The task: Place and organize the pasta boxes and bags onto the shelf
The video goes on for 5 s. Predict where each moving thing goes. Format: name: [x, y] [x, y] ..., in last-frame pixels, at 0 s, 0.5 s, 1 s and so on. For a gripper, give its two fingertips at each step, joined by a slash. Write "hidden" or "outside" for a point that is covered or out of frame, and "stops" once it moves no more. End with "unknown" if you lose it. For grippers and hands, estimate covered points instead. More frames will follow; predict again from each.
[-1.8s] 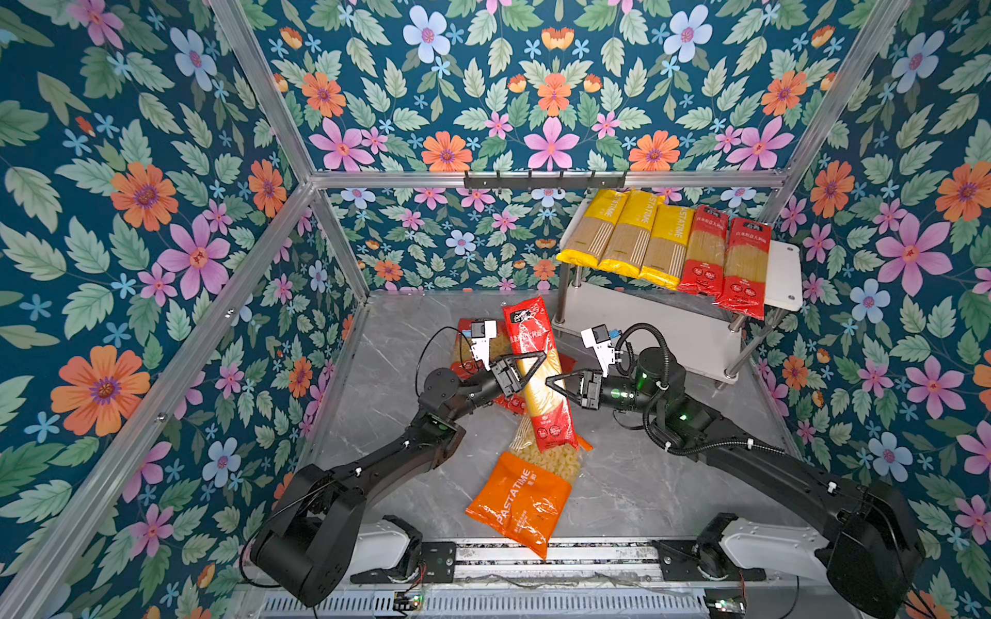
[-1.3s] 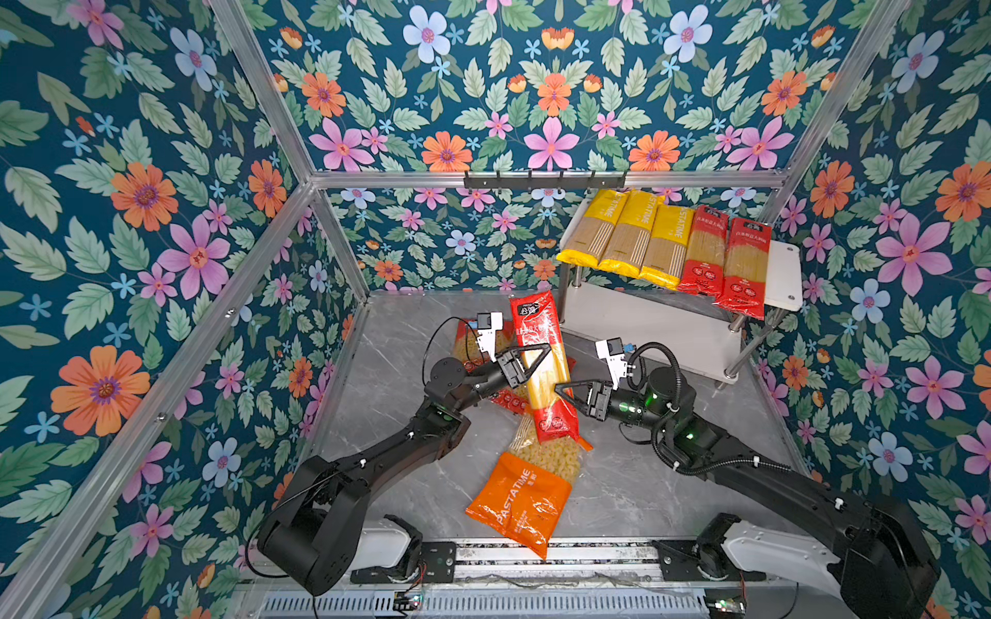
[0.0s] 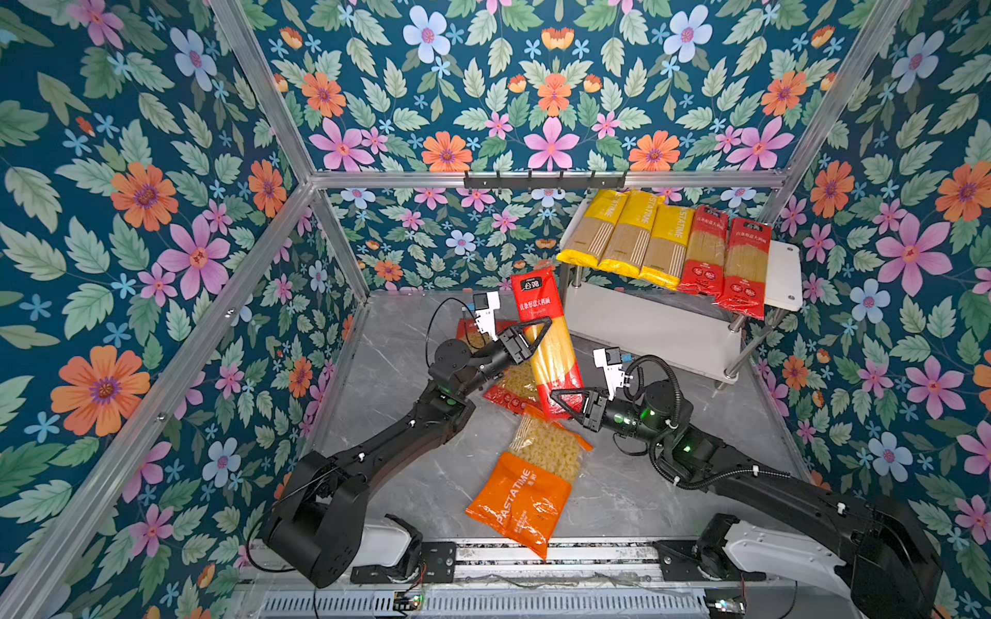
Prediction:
red spaghetti pack: [548, 344] [601, 296] [711, 267] [786, 258] [809, 268] [797, 276] [783, 266] stops
robot's left gripper: [545, 321]/[550, 319] [519, 311]/[526, 310] [519, 326]/[526, 323] [526, 324]/[532, 321] [541, 312]/[547, 306] [551, 309]/[556, 301] [552, 309]/[557, 301] [555, 310]/[559, 302] [559, 311]/[564, 303] stops
robot's right gripper: [552, 393]/[554, 392] [600, 349]/[602, 349] [730, 296]/[731, 300] [769, 293]/[771, 299] [797, 294]/[800, 301] [784, 299]/[786, 306] [768, 289]/[770, 295] [780, 293]/[788, 306] [791, 298]/[797, 306] [779, 290]/[783, 295] [776, 294]/[788, 306]

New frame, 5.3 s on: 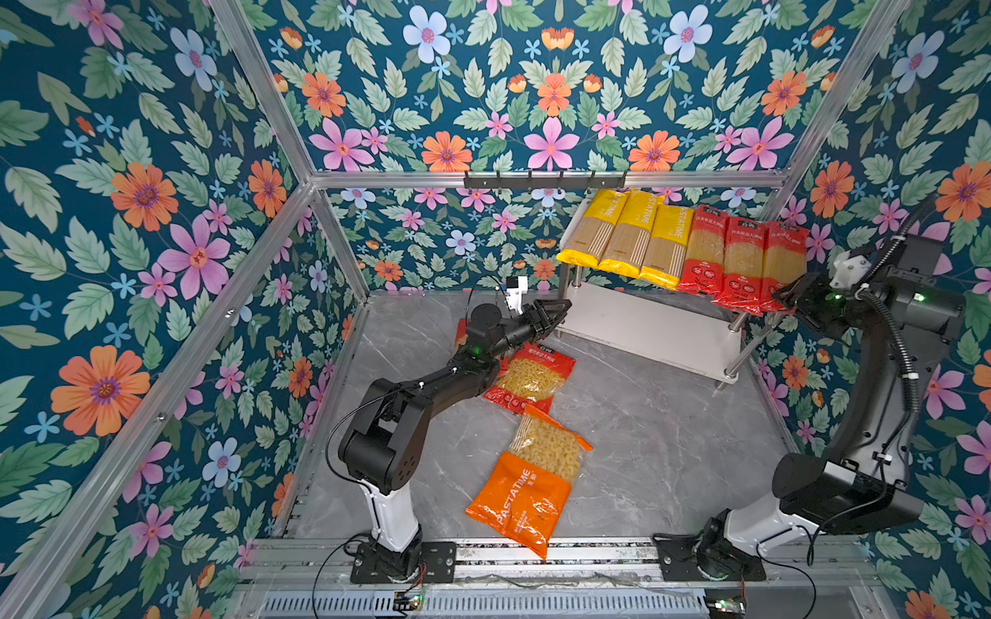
red macaroni bag: [530, 379] [530, 379] [530, 379] [530, 379] [530, 379] [530, 379] [530, 379] [532, 379] [536, 378] [538, 378] [551, 380]
robot's left gripper: [564, 310]/[569, 302] [565, 312]/[570, 305] [566, 313]/[571, 306] [560, 319]/[567, 313] [505, 358]/[517, 353] [490, 391]/[505, 384] [493, 390]/[508, 384] [500, 387]/[515, 382] [512, 389]/[528, 386] stops
robot's right gripper: [775, 294]/[794, 310] [783, 294]/[817, 309] [777, 291]/[818, 303] [659, 289]/[695, 288] [551, 358]/[577, 352] [555, 416]/[577, 419] [539, 398]/[556, 405] [554, 394]/[555, 394] [570, 408]/[581, 410] [539, 401]/[553, 407] [567, 395]/[569, 396]

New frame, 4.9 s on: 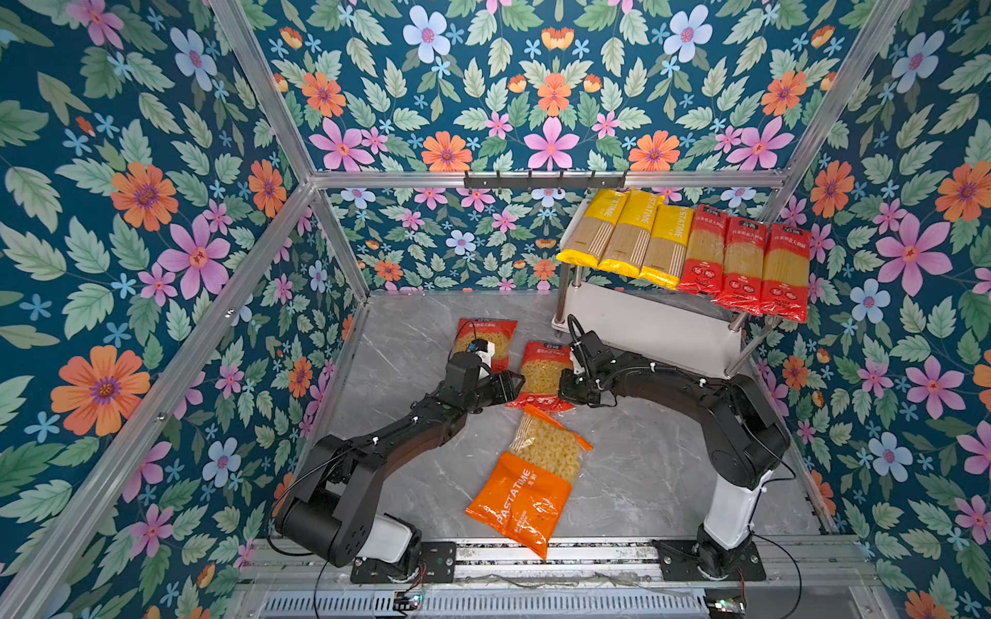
red macaroni bag: [543, 378] [596, 393] [613, 398] [621, 401] [619, 402] [616, 410] [616, 410] [613, 404] [609, 372] [606, 341] [602, 320]
robot's left gripper: [508, 383]/[524, 380] [518, 384]/[534, 381] [550, 391]/[566, 390] [585, 406]/[603, 406] [594, 419]/[610, 420] [576, 406]/[593, 407] [584, 398]/[601, 399] [596, 394]/[601, 395] [595, 357]/[597, 357] [564, 324]/[573, 323] [548, 336]/[557, 334]
robot's right gripper: [561, 395]/[562, 396] [609, 411]/[611, 411] [633, 419]/[652, 422] [639, 403]/[660, 417] [628, 402]/[644, 412] [641, 406]/[658, 422] [630, 409]/[647, 425] [622, 404]/[626, 409] [622, 373]/[623, 373] [626, 328]/[626, 329] [620, 317]/[620, 319]

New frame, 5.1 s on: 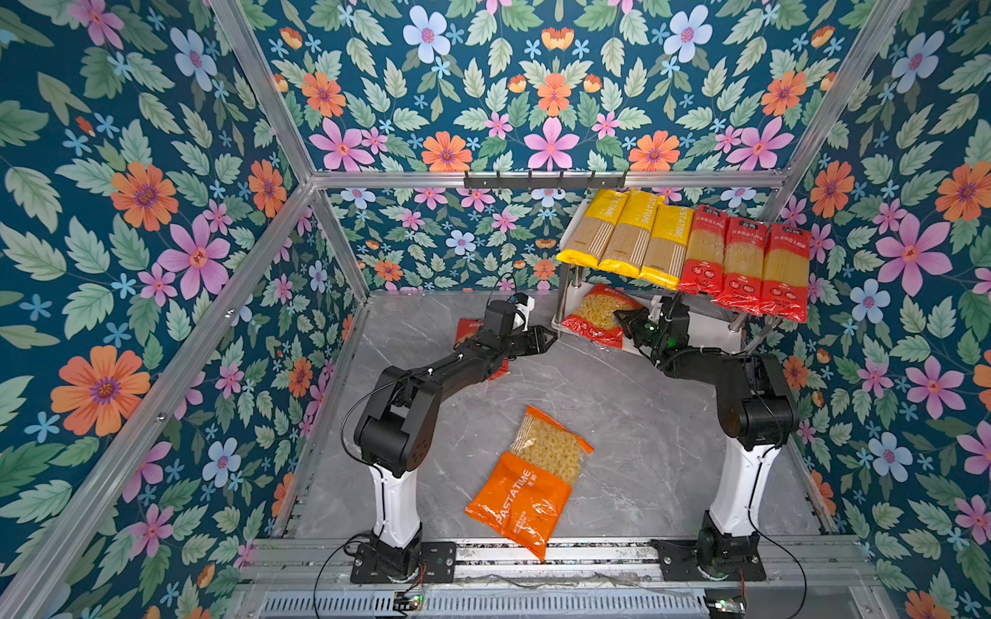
red macaroni bag: [483, 348] [483, 348] [483, 348] [483, 348] [483, 348] [483, 349] [484, 351] [490, 360] [501, 374] [510, 388] [507, 388]
robot's left gripper: [547, 338]/[556, 336] [542, 344]/[552, 343] [535, 353]/[545, 351] [504, 347]/[517, 344] [436, 365]/[457, 352] [432, 366]/[451, 351] [441, 374]/[456, 361] [454, 379]/[465, 368] [476, 396]/[489, 387] [465, 390]/[483, 379] [485, 390]/[501, 382]
robot's right gripper: [617, 312]/[617, 313] [608, 312]/[613, 323] [613, 326]/[617, 332] [601, 320]/[606, 327] [571, 358]/[583, 370] [515, 351]/[530, 363] [489, 353]/[500, 361] [495, 367]/[496, 368] [516, 394]/[516, 394] [530, 394]/[546, 405] [514, 394]/[532, 406]

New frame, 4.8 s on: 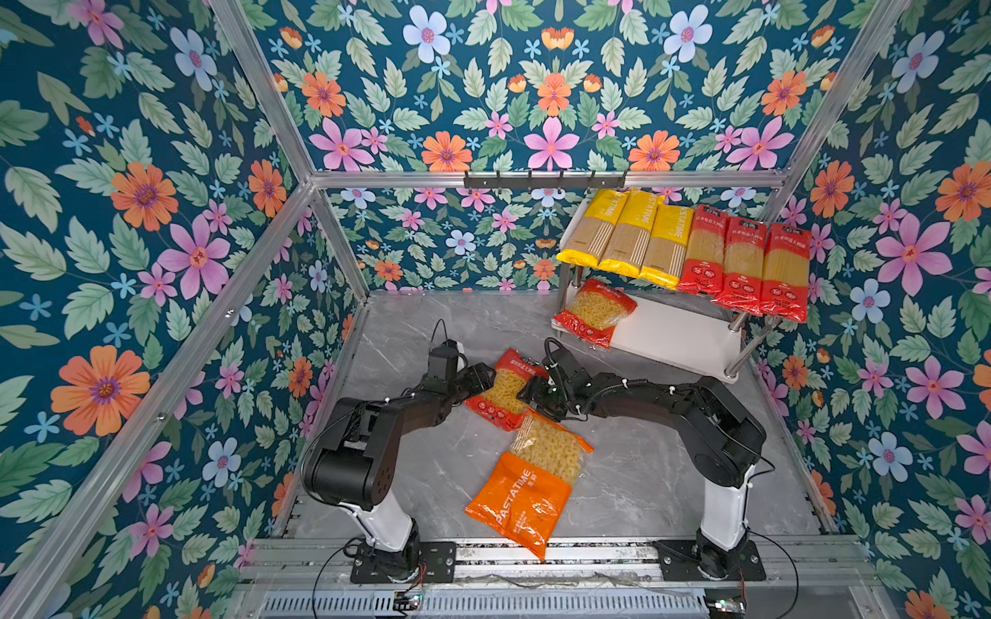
red macaroni bag: [508, 388] [505, 388] [509, 379] [568, 365] [625, 350] [643, 332] [645, 329] stops
robot's left gripper: [476, 383]/[495, 373] [487, 391]/[499, 386] [496, 378]/[499, 377] [544, 358]/[546, 358] [609, 338]/[611, 338] [623, 321]/[625, 321] [618, 317]/[620, 317] [622, 320]/[625, 320] [607, 315]/[620, 315] [572, 334]/[586, 335] [531, 352]/[545, 352]
robot's right gripper: [519, 396]/[537, 408] [510, 390]/[522, 398] [514, 380]/[517, 383] [566, 369]/[568, 370] [636, 358]/[637, 359] [650, 338]/[651, 339] [653, 330]/[662, 338] [647, 352]/[656, 366] [653, 338]/[654, 341] [649, 347]/[651, 349] [659, 335]/[669, 351]

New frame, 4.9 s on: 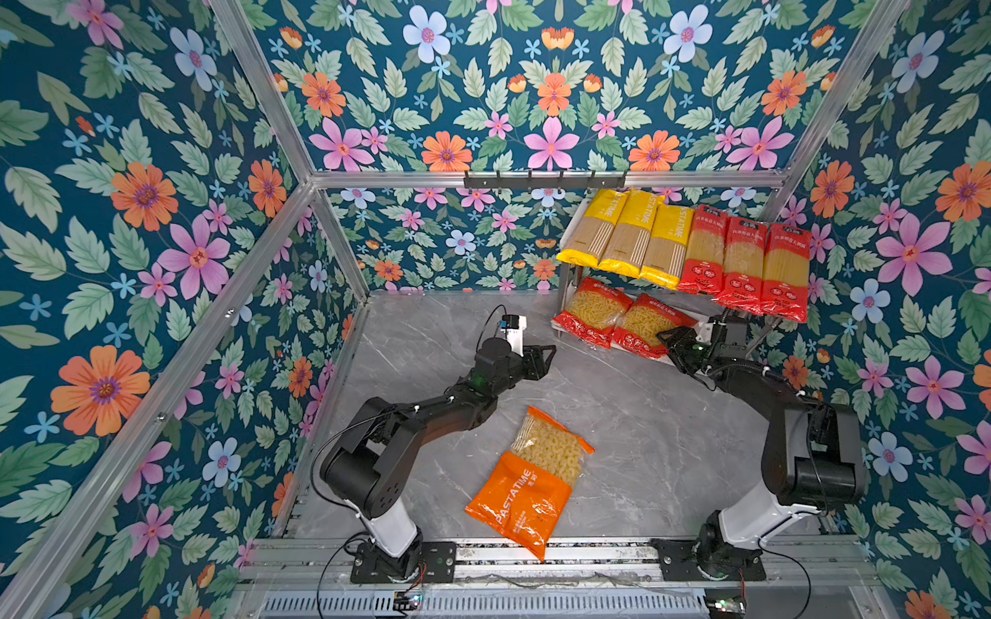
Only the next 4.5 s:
orange pasta bag: [530, 481] [530, 481] [530, 481] [530, 481] [530, 481] [531, 479] [552, 454] [558, 448] [564, 444] [573, 436]
robot's left gripper: [540, 348]/[555, 349] [513, 363]/[528, 363] [503, 376]/[518, 375] [489, 397]/[508, 393] [490, 436]/[513, 433] [500, 460]/[516, 458] [530, 426]/[545, 423] [511, 447]/[532, 445] [543, 444]/[553, 443] [558, 434]/[561, 434]
robot's right gripper: [659, 334]/[667, 349] [663, 338]/[676, 355] [642, 333]/[654, 344] [640, 362]/[657, 378] [594, 434]/[614, 446] [567, 454]/[580, 460] [594, 404]/[598, 406] [593, 447]/[613, 460] [580, 446]/[593, 455] [587, 442]/[591, 445]

